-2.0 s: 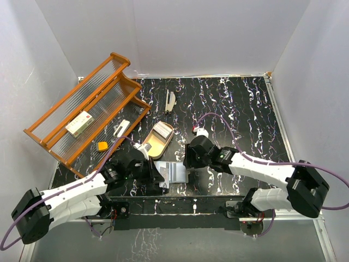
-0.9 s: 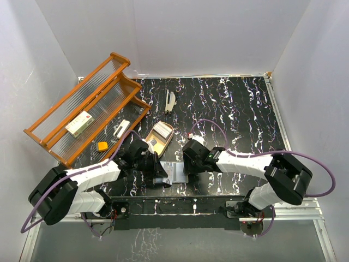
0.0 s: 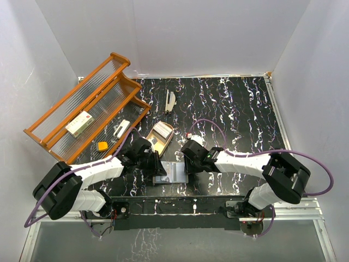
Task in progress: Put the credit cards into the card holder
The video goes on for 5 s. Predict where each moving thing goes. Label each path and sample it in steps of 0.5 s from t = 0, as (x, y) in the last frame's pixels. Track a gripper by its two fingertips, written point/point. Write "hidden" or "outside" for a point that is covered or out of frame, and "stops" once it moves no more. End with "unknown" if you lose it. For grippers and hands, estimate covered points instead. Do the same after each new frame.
grey card holder with clear sleeves: (171, 172) (171, 172) (171, 172) (170, 172) (168, 172) (167, 171) (166, 171) (165, 171) stops
robot's left gripper: (165, 174)/(166, 173) (166, 173)/(167, 173) (168, 172)/(169, 171) (167, 172)/(169, 171) (161, 170)/(168, 168) (156, 169)/(165, 167) (158, 169)/(167, 167) (166, 169)/(174, 167) (162, 169)/(171, 167) (155, 171)/(161, 170) (157, 174)/(161, 173)
robot's right gripper: (185, 170)/(190, 170) (185, 170)/(190, 170) (185, 170)/(189, 170) (185, 170)/(188, 170) (185, 170)/(187, 170) (186, 170)/(188, 170) (185, 170)/(187, 170) (185, 170)/(186, 170) (184, 167)/(186, 167) (181, 164)/(183, 164) (178, 165)/(179, 165)

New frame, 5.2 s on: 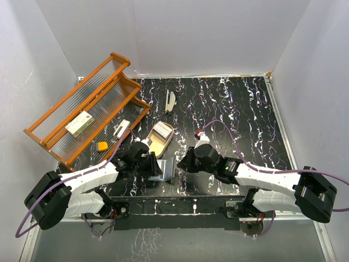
grey card holder with clear sleeves: (162, 170) (162, 170) (166, 170) (170, 170) (171, 170) stops
silver printed credit card: (170, 168) (169, 168) (173, 169) (177, 170) (179, 170) stops
robot's left gripper: (158, 174)/(162, 173) (161, 174)/(164, 173) (159, 174)/(164, 173) (155, 171)/(162, 170) (157, 170)/(164, 169) (160, 166)/(167, 165) (160, 167)/(168, 166) (159, 168)/(167, 166) (160, 168)/(168, 167) (169, 165)/(176, 163) (176, 166)/(181, 163)
robot's right gripper: (178, 164)/(179, 164) (175, 165)/(176, 165) (185, 167)/(187, 167) (185, 162)/(191, 162) (180, 164)/(185, 164) (181, 168)/(186, 168) (181, 168)/(186, 168) (181, 168)/(186, 168) (181, 168)/(186, 168) (181, 167)/(185, 167) (182, 165)/(188, 165)

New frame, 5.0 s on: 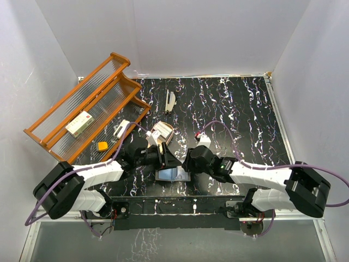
robot's left gripper: (176, 166)/(181, 163) (174, 167)/(180, 164) (162, 159)/(171, 158) (140, 158)/(157, 157) (130, 157)/(147, 158) (121, 154)/(137, 156) (120, 155)/(136, 156) (120, 155)/(136, 156) (121, 154)/(138, 155) (138, 161)/(149, 161) (149, 172)/(154, 172)
robot's right gripper: (183, 165)/(188, 165) (188, 157)/(194, 158) (185, 158)/(192, 159) (170, 143)/(178, 140) (159, 134)/(168, 129) (157, 136)/(165, 130) (161, 134)/(165, 130) (161, 133)/(164, 130) (160, 130)/(162, 128) (166, 136)/(168, 135) (174, 154)/(176, 153)

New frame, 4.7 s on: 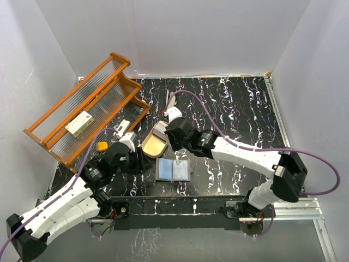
grey credit card with black stripe: hidden (177, 160) (175, 162) (175, 166) (176, 170) (176, 171) (175, 171) (174, 172) stops
robot's left gripper: (145, 166)/(152, 165) (150, 174)/(156, 173) (154, 174)/(158, 173) (156, 177)/(157, 176) (156, 180)/(157, 180) (155, 181)/(156, 181) stops
robot's right gripper: (170, 142)/(171, 141) (177, 160)/(178, 159) (175, 161)/(177, 161) (175, 161)/(176, 161) (178, 167)/(180, 167) (181, 169)/(183, 169) (179, 171)/(181, 171) (178, 171)/(180, 171) (180, 173)/(182, 173) (177, 173)/(179, 173) (176, 173)/(178, 173)

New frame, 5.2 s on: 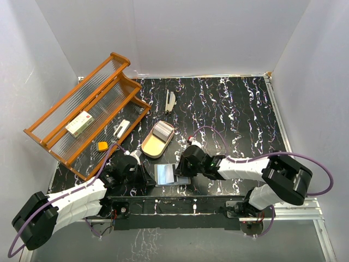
robot's left gripper: (155, 183)/(156, 183) (155, 183)/(156, 183) (155, 183)/(156, 183) (156, 183)/(156, 183) (156, 183)/(156, 183) (156, 183)/(156, 183) (152, 182)/(156, 181) (144, 169)/(159, 166) (131, 159)/(147, 159) (124, 158)/(140, 159) (123, 159)/(139, 159)
robot's right gripper: (174, 173)/(177, 173) (171, 171)/(178, 171) (167, 170)/(175, 171) (165, 171)/(172, 171) (168, 169)/(177, 170) (163, 169)/(171, 170) (163, 168)/(172, 167) (159, 140)/(168, 136) (159, 135)/(168, 129) (161, 135)/(169, 128) (163, 133)/(169, 128)

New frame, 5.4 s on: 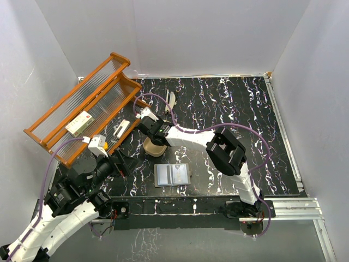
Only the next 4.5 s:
robot's left gripper: (123, 159)/(140, 158) (124, 159)/(140, 158) (124, 159)/(140, 158) (125, 159)/(141, 159) (130, 164)/(146, 161) (144, 161)/(149, 159) (156, 155)/(157, 155) (154, 155)/(154, 155) (152, 157)/(152, 157) (156, 164)/(157, 164)
robot's right gripper: (164, 133)/(168, 129) (164, 132)/(168, 129) (164, 132)/(167, 129) (163, 129)/(165, 128) (159, 133)/(161, 132) (165, 146)/(166, 146) (163, 151)/(164, 151) (163, 152)/(164, 152) (172, 154)/(177, 155) (187, 162)/(195, 162)

